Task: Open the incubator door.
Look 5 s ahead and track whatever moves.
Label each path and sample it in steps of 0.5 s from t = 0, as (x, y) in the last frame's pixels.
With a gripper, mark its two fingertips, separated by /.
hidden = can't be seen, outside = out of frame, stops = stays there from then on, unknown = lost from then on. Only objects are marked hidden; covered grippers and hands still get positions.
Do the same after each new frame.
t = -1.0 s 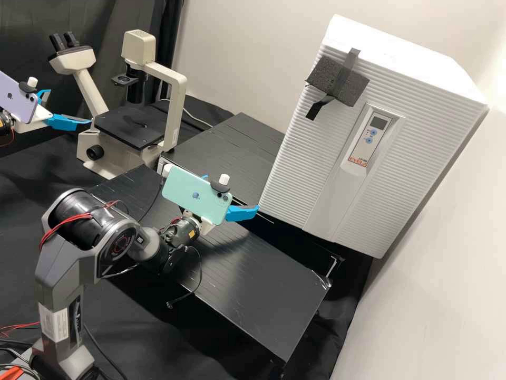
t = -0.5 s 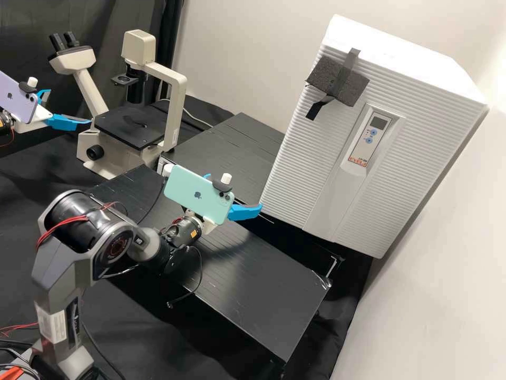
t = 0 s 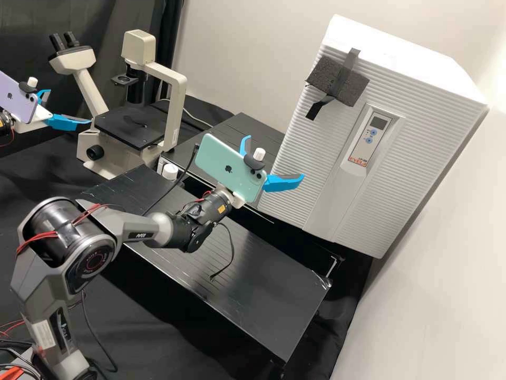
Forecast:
white ribbed incubator door: (364, 153) (364, 153) (364, 153) (364, 153) (364, 153) (364, 153) (364, 154) (365, 157) (368, 166) (373, 174) (378, 180)
robot's right gripper: (303, 178)/(248, 137) (327, 173)/(274, 128) (321, 162)/(289, 135) (321, 162)/(289, 135) (318, 159)/(286, 134) (318, 160)/(285, 134) (319, 163)/(286, 137) (318, 173)/(282, 146) (321, 216)/(268, 158) (306, 223)/(256, 152) (273, 179)/(209, 134)

